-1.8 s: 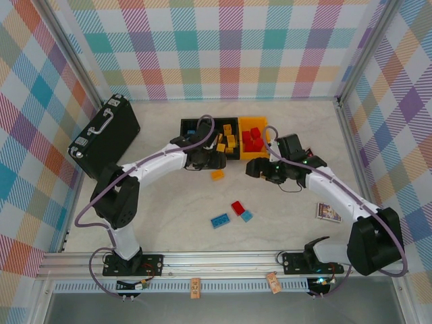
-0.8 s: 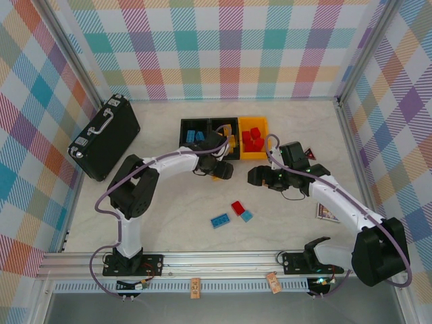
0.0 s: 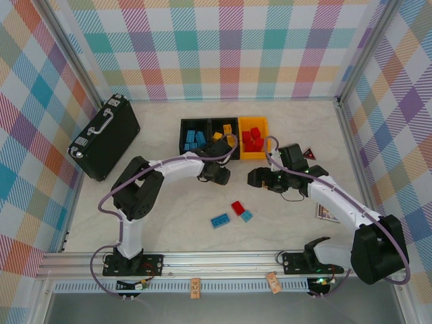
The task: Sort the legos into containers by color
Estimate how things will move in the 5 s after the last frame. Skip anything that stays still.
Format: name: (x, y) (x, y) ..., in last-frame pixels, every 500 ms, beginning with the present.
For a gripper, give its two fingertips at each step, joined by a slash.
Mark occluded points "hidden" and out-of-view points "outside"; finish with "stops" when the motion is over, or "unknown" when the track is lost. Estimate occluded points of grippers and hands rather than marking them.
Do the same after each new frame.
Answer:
red lego brick: (238, 208) (238, 208) (238, 208) (238, 208) (238, 208) (238, 208) (238, 208) (238, 208) (238, 208) (238, 208) (238, 197)
robot's left gripper: (216, 176)/(224, 179) (217, 176)/(223, 178) (223, 150)/(229, 151) (221, 138)/(227, 138) (223, 137)/(230, 136) (223, 137)/(233, 136) (210, 154)/(222, 153) (191, 190)/(203, 188) (186, 204)/(198, 201) (188, 205)/(200, 201) (189, 206)/(201, 203)
robot's right gripper: (248, 181)/(262, 184) (249, 181)/(262, 184) (246, 171)/(259, 175) (245, 166)/(258, 171) (246, 166)/(259, 171) (246, 166)/(259, 171) (246, 174)/(260, 177) (235, 199)/(250, 196) (231, 208)/(245, 203) (232, 209)/(242, 205) (232, 201)/(238, 197)

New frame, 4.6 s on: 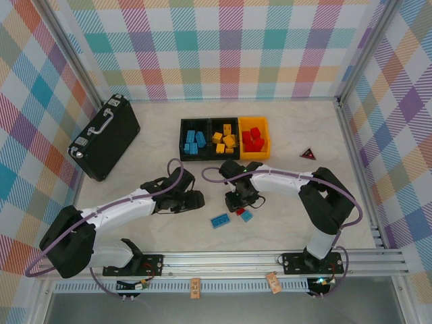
red lego brick: (238, 208) (239, 189) (243, 154) (250, 134) stops
robot's left gripper: (188, 205)/(201, 202) (189, 204)/(202, 201) (193, 188)/(205, 184) (197, 180)/(209, 176) (196, 181)/(208, 177) (196, 182)/(208, 178) (202, 189)/(215, 188) (212, 202)/(225, 208) (215, 217)/(227, 226) (218, 219)/(223, 223) (210, 198)/(216, 200)
robot's right gripper: (233, 208)/(242, 204) (230, 196)/(237, 193) (242, 147)/(250, 147) (248, 128)/(255, 129) (246, 128)/(255, 129) (247, 126)/(259, 127) (250, 144)/(264, 147) (253, 177)/(265, 180) (255, 186)/(268, 190) (254, 184)/(266, 189) (250, 182)/(262, 187)

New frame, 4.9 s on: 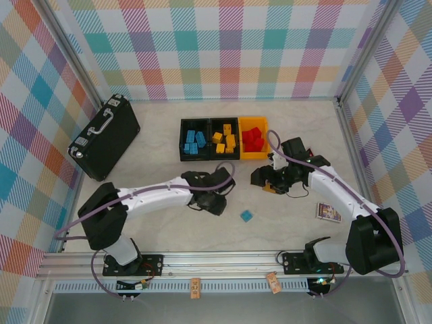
robot's left gripper: (213, 204)/(219, 207) (197, 159)/(204, 159) (188, 137)/(195, 136) (191, 128)/(197, 127) (189, 131)/(198, 130) (188, 132)/(199, 131) (195, 142)/(208, 141) (217, 171)/(230, 175) (236, 195)/(249, 204) (239, 209)/(251, 219) (243, 214)/(248, 219)
robot's right gripper: (251, 183)/(263, 188) (246, 169)/(257, 174) (236, 151)/(247, 157) (233, 149)/(244, 155) (234, 149)/(245, 155) (235, 151)/(246, 157) (244, 161)/(256, 165) (261, 176)/(274, 182) (272, 188)/(284, 196) stops

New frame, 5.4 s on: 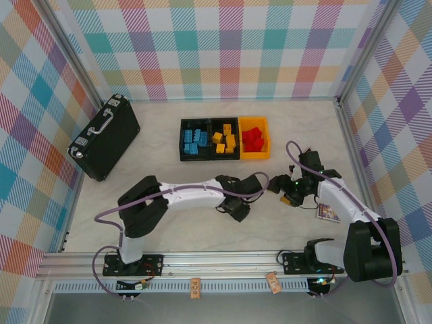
robot's left gripper: (235, 208)/(240, 213) (212, 175)/(219, 177) (192, 141)/(199, 141) (191, 129)/(197, 129) (187, 130)/(194, 130) (185, 130)/(196, 131) (179, 131)/(195, 129) (158, 149)/(183, 145) (131, 164)/(156, 158) (130, 169)/(153, 166) (131, 162)/(154, 158)
robot's right gripper: (269, 190)/(280, 199) (255, 174)/(266, 181) (241, 156)/(252, 163) (239, 152)/(250, 159) (237, 150)/(248, 157) (236, 151)/(248, 157) (242, 150)/(256, 155) (246, 143)/(267, 147) (272, 148)/(297, 150) (294, 162)/(317, 165) (288, 156)/(311, 157)

